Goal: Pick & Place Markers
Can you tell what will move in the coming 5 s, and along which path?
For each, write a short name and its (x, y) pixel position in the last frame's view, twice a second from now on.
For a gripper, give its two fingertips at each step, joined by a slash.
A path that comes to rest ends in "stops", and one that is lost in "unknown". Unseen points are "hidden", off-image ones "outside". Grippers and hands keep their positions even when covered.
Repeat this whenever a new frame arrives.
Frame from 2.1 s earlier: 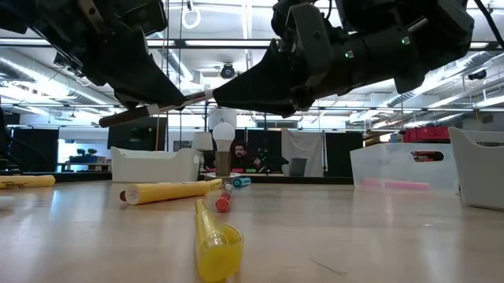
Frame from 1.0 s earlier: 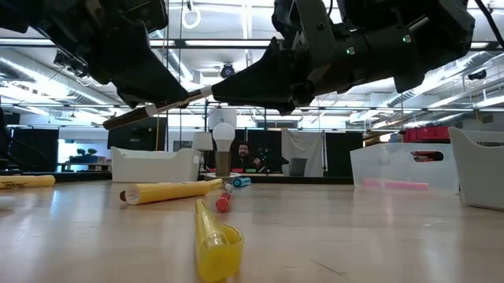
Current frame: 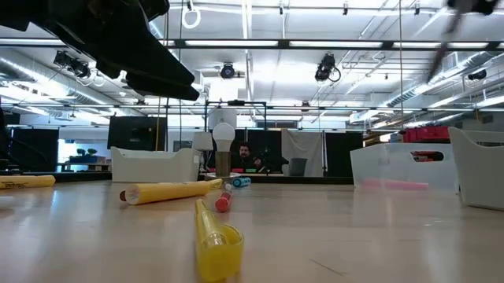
white plastic bin: (482, 170) (482, 170) (485, 169) (492, 168) (493, 167) (493, 167) (493, 167) (482, 171) (472, 173) (468, 173) (468, 173)
robot's left gripper: (198, 96)/(193, 81) (198, 96)/(194, 82) (200, 96)/(198, 83) (200, 96)/(198, 83) (200, 97)/(198, 84) (200, 97)/(199, 85) (200, 111)/(199, 103) stops
robot's right gripper: outside outside outside outside outside/(500, 65) (450, 4)/(427, 32) (502, 130)/(463, 137) (476, 148)/(475, 149) (455, 148)/(453, 148) (446, 145)/(441, 146) (405, 80)/(393, 92)

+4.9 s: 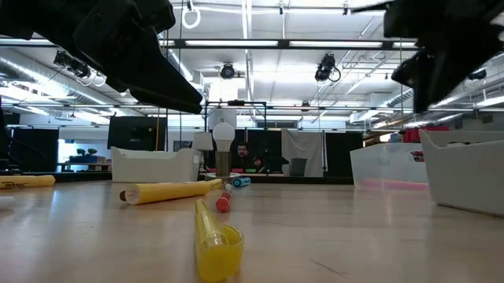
thick yellow Sharpie highlighter: (169, 191) (169, 191) (174, 191) (181, 191) (184, 191) (184, 183) (162, 142) (143, 114) (142, 135) (142, 157) hidden
bright red Expo marker: (224, 201) (224, 201) (225, 201) (229, 201) (250, 201) (281, 202) (314, 201) (347, 200) (379, 200) (412, 199) (414, 199)
robot's left gripper: (201, 109)/(201, 100) (195, 117)/(195, 107) (171, 168)/(173, 157) (180, 191)/(182, 189) (180, 192)/(181, 191) (182, 190)/(183, 190) (195, 121)/(196, 119) (135, 113)/(138, 114) (144, 146)/(145, 147) (148, 162)/(148, 164) (145, 144)/(148, 149)
robot's right gripper: (432, 104)/(418, 113) outside (259, 56)/(257, 70) (257, 60)/(255, 74) (257, 61)/(255, 75) (257, 61)/(255, 75) (257, 60)/(255, 74) (255, 55)/(254, 70) (254, 54)/(253, 70) (252, 53)/(252, 70) (253, 67)/(253, 83)

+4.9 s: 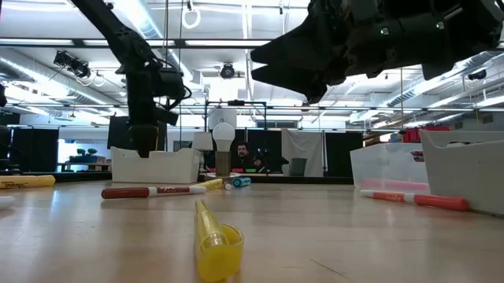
white plastic bin: (468, 173) (468, 173) (468, 173) (469, 173) (489, 159) (502, 149) stops
bright red Expo marker: (414, 199) (414, 199) (414, 199) (414, 199) (367, 169) (372, 133) (485, 87) hidden hidden hidden hidden
robot's left gripper: (144, 155)/(144, 160) (174, 111)/(180, 111) (202, 92)/(201, 83) stops
robot's right gripper: (252, 57)/(252, 74) (265, 116)/(271, 127) (340, 168)/(354, 171) (369, 197)/(383, 198) (356, 193)/(357, 193) (305, 68)/(305, 70) (470, 83)/(471, 84) outside outside outside outside

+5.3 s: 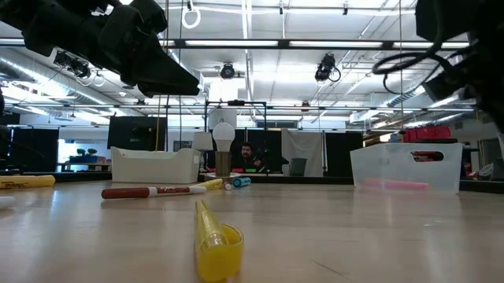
white plastic bin: (502, 149) (502, 149) (481, 171) (474, 169) (465, 171) (465, 171) (465, 171) (474, 171) stops
robot's left gripper: (199, 92)/(198, 84) (199, 92)/(198, 84) (199, 92)/(198, 84) (199, 92)/(198, 84) (199, 92)/(198, 84) (203, 83)/(202, 74) (208, 73)/(208, 63) (208, 71)/(209, 60) (201, 67)/(202, 63) (160, 79)/(158, 73) (145, 129)/(149, 124)
robot's right gripper: outside outside (456, 163)/(453, 162) (443, 160)/(436, 159) (422, 130)/(398, 129) (338, 40)/(327, 56) (394, 140)/(393, 141) (378, 129)/(378, 129) (262, 87)/(263, 89) (229, 84)/(234, 88) (233, 74)/(238, 82)

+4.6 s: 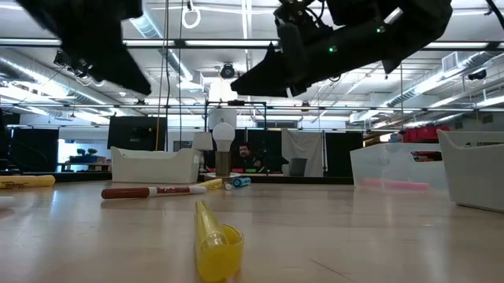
slim yellow highlighter: (205, 186) (205, 186) (205, 186) (206, 186) (216, 153) (231, 98) (242, 61) (260, 60) (336, 85) (387, 117) (402, 160)
blue highlighter: (242, 182) (242, 182) (242, 182) (243, 182) (248, 182) (256, 182) (266, 183) (280, 183) (295, 183) (311, 183) (328, 184)
white-barrelled Expo marker: (228, 186) (228, 186) (228, 186) (233, 186) (240, 185) (246, 185) stops
pink highlighter: (395, 184) (395, 184) (395, 184) (395, 184) (395, 184) (395, 184) (395, 184) (395, 184) (395, 184) (392, 184) (383, 185)
robot's left gripper: (149, 93)/(149, 87) (151, 129)/(156, 124) (183, 160)/(197, 155) (200, 191)/(210, 191) (177, 189)/(179, 189) (214, 106)/(215, 105) (246, 63)/(247, 61) (246, 64)/(248, 60) (238, 91)/(243, 81) stops
robot's right gripper: (231, 85)/(236, 89) (233, 73)/(238, 81) (231, 66)/(236, 75) (233, 76)/(238, 84) (237, 88)/(242, 95) (254, 116)/(258, 123) (257, 39)/(258, 56) (258, 38)/(258, 42) (318, 48)/(319, 49) (380, 122)/(382, 122) (382, 156)/(385, 156)

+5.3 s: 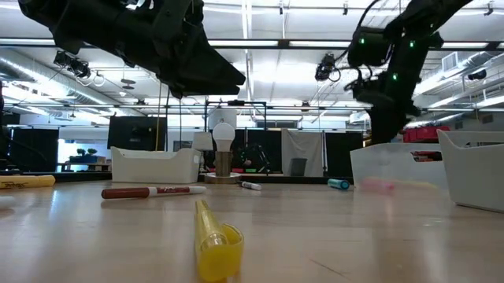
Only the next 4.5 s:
blue highlighter: (339, 184) (352, 185) (357, 185) (358, 185) (357, 185) (355, 185) (347, 185) (330, 184) (312, 184) (310, 184)
robot's left gripper: (239, 91)/(244, 81) (239, 92)/(245, 82) (239, 94)/(246, 83) (239, 94)/(246, 83) (239, 94)/(246, 83) (239, 94)/(245, 83) (239, 94)/(245, 83) (239, 95)/(245, 85) (236, 106)/(242, 98) (236, 106)/(243, 98)
robot's right gripper: (373, 147)/(381, 148) (328, 120)/(335, 125) (334, 165)/(337, 163) (352, 173)/(352, 173) (354, 175)/(354, 174) (355, 175)/(355, 175) (355, 182)/(355, 182) (331, 165)/(332, 165) (305, 175)/(314, 173) (312, 190)/(317, 189)

